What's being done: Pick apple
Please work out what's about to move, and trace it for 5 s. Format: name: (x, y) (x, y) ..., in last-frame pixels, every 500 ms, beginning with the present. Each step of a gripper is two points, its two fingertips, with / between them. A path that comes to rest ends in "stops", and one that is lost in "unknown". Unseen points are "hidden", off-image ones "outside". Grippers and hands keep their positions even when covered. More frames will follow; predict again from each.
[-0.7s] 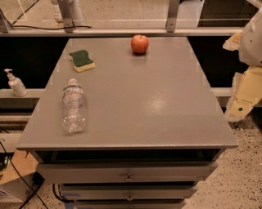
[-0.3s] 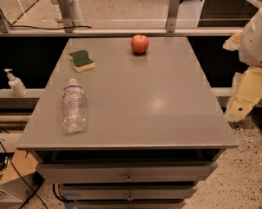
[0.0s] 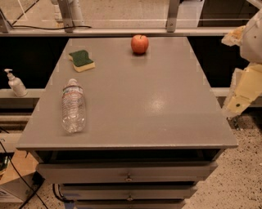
robot gripper: (226, 114)/(223, 41) (211, 102)/(215, 32) (200, 96)/(209, 29) (190, 91)/(201, 29) (174, 84)/(187, 31) (169, 79)/(185, 30) (164, 75)/(182, 30) (158, 70)/(178, 29) (151, 64)/(172, 28) (146, 60)/(168, 28) (141, 60)/(165, 30)

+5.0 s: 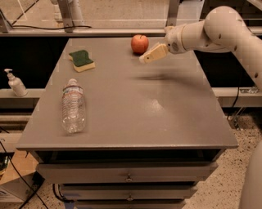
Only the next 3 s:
red apple: (140, 44) (140, 44) (140, 44) (140, 44) (139, 44) (138, 42) (139, 34)
robot gripper: (141, 60)/(165, 30) (134, 59)/(158, 33) (129, 58)/(152, 35) (126, 56)/(147, 37) (128, 52)/(142, 38) (130, 47)/(139, 36) (131, 41)/(139, 28)

